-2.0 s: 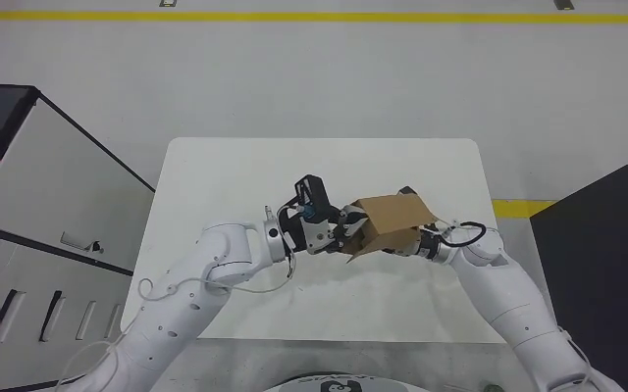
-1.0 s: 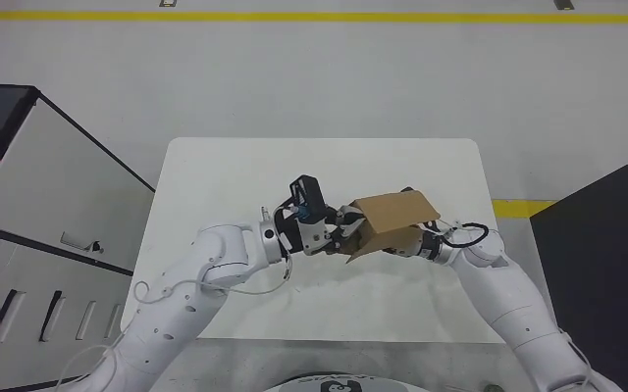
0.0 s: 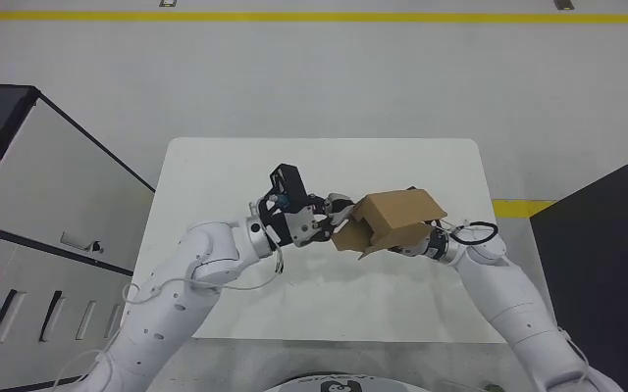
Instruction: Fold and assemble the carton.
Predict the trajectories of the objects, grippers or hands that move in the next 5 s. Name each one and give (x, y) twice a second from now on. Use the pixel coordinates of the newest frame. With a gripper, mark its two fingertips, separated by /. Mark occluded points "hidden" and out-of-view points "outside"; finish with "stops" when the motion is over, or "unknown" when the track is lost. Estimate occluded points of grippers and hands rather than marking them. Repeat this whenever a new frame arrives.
robot's left gripper: (355, 204)/(355, 205) (344, 198)/(344, 198) (349, 196)/(349, 196) (344, 201)/(344, 202) (357, 217)/(357, 217) (363, 221)/(363, 221) (365, 219)/(365, 220) (369, 226)/(369, 227) stops

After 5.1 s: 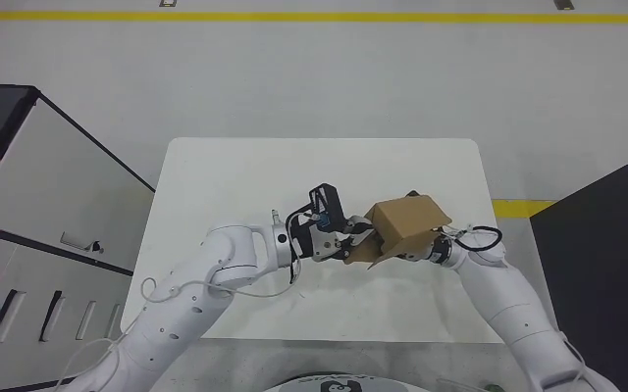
brown cardboard carton: (399, 228) (398, 229) (398, 226) (401, 217) (398, 211) (399, 220) (401, 227) stops
robot's left gripper: (374, 228)/(374, 229) (375, 229)/(375, 230) (371, 228)/(372, 228) (373, 229)/(373, 230) (380, 241)/(380, 241) (381, 237)/(381, 238) (377, 235)/(377, 235) (379, 238)/(379, 238) stops
robot's right gripper: (372, 237)/(372, 238) (371, 239)/(371, 240) (370, 235)/(370, 235) (374, 224)/(374, 224) (373, 218)/(372, 218) (372, 228)/(371, 228) (373, 234)/(372, 235) (374, 238)/(373, 238) (372, 241)/(371, 241) (371, 239)/(370, 239) (369, 234)/(369, 234)

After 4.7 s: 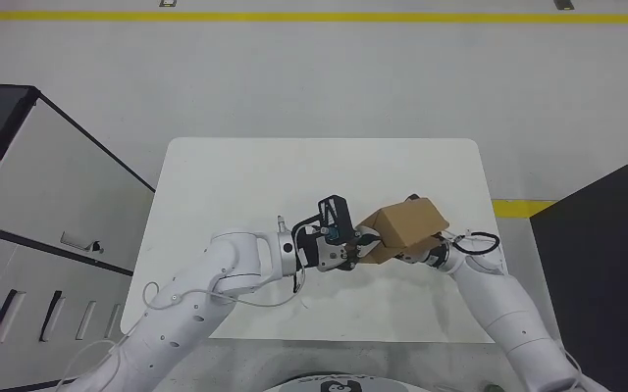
robot's left gripper: (381, 240)/(381, 240) (380, 239)/(380, 240) (380, 237)/(380, 238) (380, 238)/(380, 239) (380, 238)/(381, 239) (381, 238)/(381, 238) (382, 237)/(382, 238) (380, 234)/(380, 235) (379, 234)/(379, 235) (374, 230)/(374, 231) (355, 219)/(355, 219)
robot's right gripper: (371, 235)/(370, 235) (368, 235)/(367, 235) (367, 236)/(367, 237) (367, 237)/(366, 237) (367, 237)/(367, 237) (368, 237)/(368, 238) (369, 237)/(368, 237) (369, 237)/(369, 237) (371, 236)/(371, 237) (375, 234)/(374, 235) (382, 230)/(382, 230)

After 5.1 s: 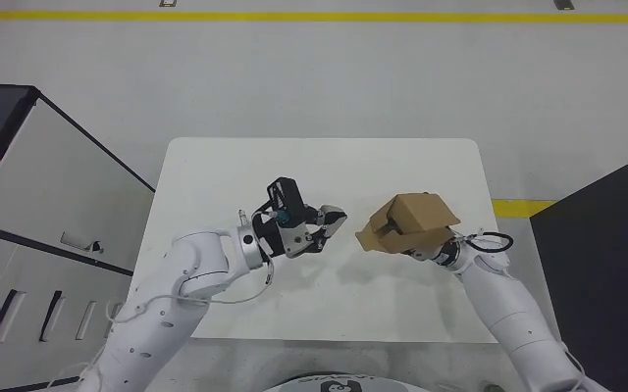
robot's left gripper: (347, 216)/(347, 216) (353, 235)/(354, 236) (367, 239)/(367, 239) (367, 238)/(367, 238) (376, 239)/(376, 239) (381, 242)/(381, 243) (377, 234)/(378, 235) (378, 231)/(379, 232) (385, 233)/(385, 234) stops
robot's right gripper: (384, 229)/(384, 229) (384, 222)/(383, 222) (373, 225)/(373, 225) (372, 229)/(371, 229) (375, 234)/(375, 235) stops

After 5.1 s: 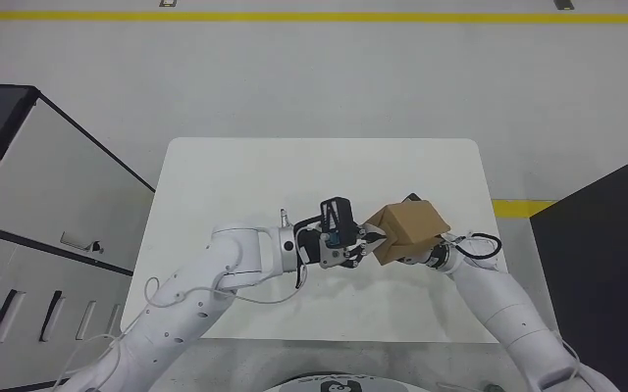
brown cardboard carton: (405, 231) (404, 231) (404, 231) (404, 229) (408, 225) (407, 216) (400, 206) (393, 207) (388, 213) (387, 220) (386, 226)
robot's left gripper: (387, 237)/(387, 238) (388, 240)/(388, 240) (387, 239)/(387, 239) (387, 233)/(387, 234) (373, 219)/(373, 219) (366, 193)/(380, 244) (318, 167)/(348, 236) (299, 162)/(333, 226) (271, 165)/(307, 224) (230, 155)/(275, 201) (222, 157)/(268, 200)
robot's right gripper: (373, 239)/(373, 239) (372, 240)/(372, 240) (371, 240)/(370, 240) (372, 237)/(372, 238) (376, 232)/(375, 233) (378, 231)/(377, 231) (366, 212)/(366, 213) (363, 214)/(363, 215) (363, 222)/(363, 223) (366, 234)/(366, 235) (373, 239)/(373, 240)

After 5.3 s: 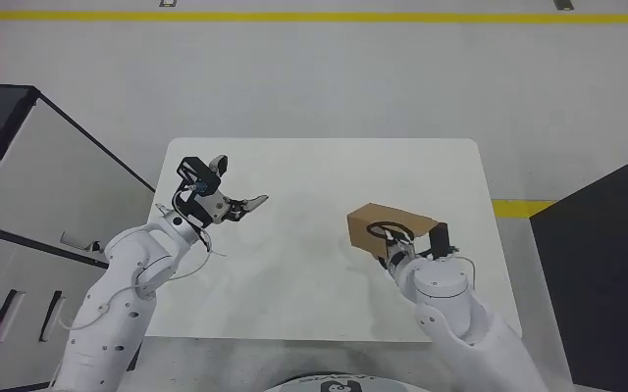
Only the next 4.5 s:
brown cardboard carton: (386, 230) (384, 226) (383, 222) (380, 219) (374, 220) (366, 224) (361, 231) (360, 234) (355, 235) (354, 235)
robot's right gripper: (376, 242)/(376, 243) (384, 246)/(384, 247) (380, 241)/(380, 242) (383, 225)/(384, 226) (377, 227)/(377, 228) (375, 232)/(376, 232) (372, 233)/(372, 233) (373, 235)/(374, 235) (360, 233)/(379, 235) (344, 232)/(396, 237)

